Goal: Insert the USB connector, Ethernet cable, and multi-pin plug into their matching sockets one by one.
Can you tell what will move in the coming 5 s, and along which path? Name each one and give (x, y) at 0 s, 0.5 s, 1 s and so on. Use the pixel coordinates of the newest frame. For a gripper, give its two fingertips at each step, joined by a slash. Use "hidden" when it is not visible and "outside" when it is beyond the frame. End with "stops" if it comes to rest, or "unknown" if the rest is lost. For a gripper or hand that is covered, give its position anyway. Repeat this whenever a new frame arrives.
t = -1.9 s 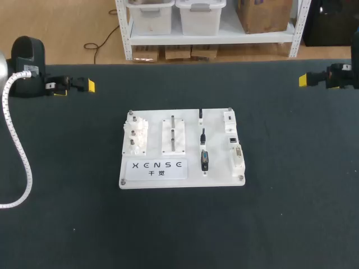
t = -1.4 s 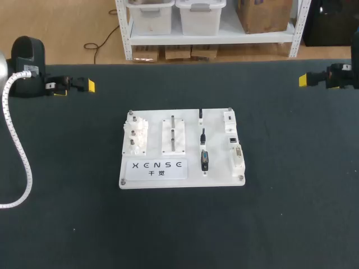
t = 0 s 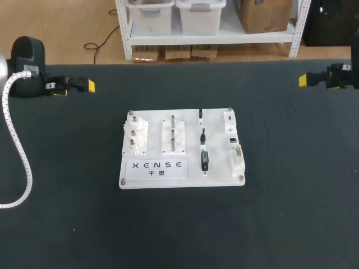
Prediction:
robot's right gripper: (301, 83)/(326, 85) (261, 68)/(290, 67) (212, 85)/(244, 81) (196, 104)/(227, 101) (188, 110)/(219, 107) (187, 109)/(218, 106) (187, 109)/(218, 106) (187, 109)/(218, 106) (190, 110)/(222, 108) (190, 112)/(221, 110) (190, 113)/(215, 112)

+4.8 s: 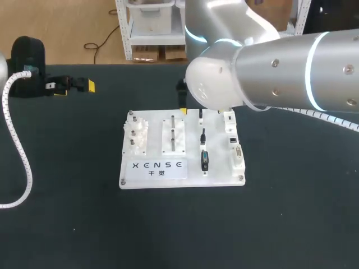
small black USB connector: (201, 114) (201, 114) (201, 114) (201, 113) (201, 110) (207, 104) (221, 107) (228, 110) (230, 111) stops
robot's right gripper: (188, 113)/(219, 112) (197, 114)/(208, 113) (201, 115)/(205, 115) (201, 114)/(204, 114) (201, 111)/(204, 111) (205, 103)/(209, 103) (222, 108)/(225, 108) (227, 110)/(231, 110) (230, 112)/(233, 112) stops

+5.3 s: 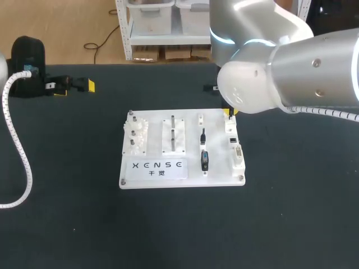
robot's right gripper: (231, 113)/(234, 113) (230, 113)/(234, 113) (230, 113)/(233, 113) (230, 114)/(233, 114) (231, 116)/(234, 116) (230, 114)/(234, 114) (210, 101)/(238, 100) (193, 119)/(227, 117) (190, 131)/(223, 128) (189, 137)/(221, 133) (195, 138)/(210, 135)

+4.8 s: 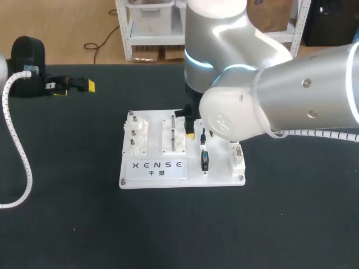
black Ethernet plug: (203, 137) (203, 137) (203, 137) (203, 136) (212, 133) (223, 129) (233, 126) (236, 131) (234, 132) stops
robot's right gripper: (194, 138)/(213, 135) (196, 139)/(208, 137) (198, 139)/(207, 138) (201, 139)/(207, 138) (201, 131)/(206, 131) (217, 125)/(222, 125) (232, 128)/(237, 128) (234, 132)/(239, 132) (232, 133)/(237, 133) (233, 134)/(238, 133) (233, 136)/(238, 136)

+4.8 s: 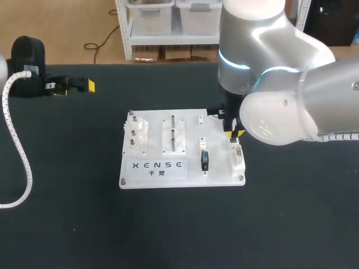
robot's right gripper: (233, 135)/(238, 135) (234, 136)/(239, 136) (233, 135)/(238, 135) (218, 127)/(243, 125) (206, 125)/(240, 121) (200, 137)/(235, 132) (196, 150)/(231, 145) (193, 155)/(227, 148) (192, 155)/(226, 149) stops

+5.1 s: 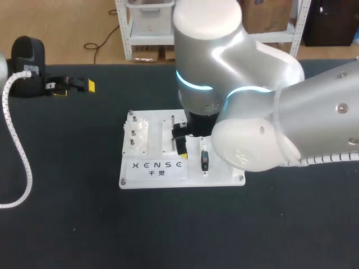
black and blue multi-pin plug: (205, 161) (205, 161) (205, 161) (205, 161) (205, 161) (205, 160) (206, 156) (208, 147) (229, 145) (238, 147) (239, 146)
robot's right gripper: (189, 156)/(224, 148) (188, 163)/(222, 156) (191, 165)/(223, 159) (200, 161)/(216, 159) (202, 163)/(215, 162) (204, 163)/(211, 162) (204, 160)/(210, 159) (206, 150)/(212, 149) (227, 146)/(233, 145) (236, 149)/(242, 149) (238, 148)/(244, 148)

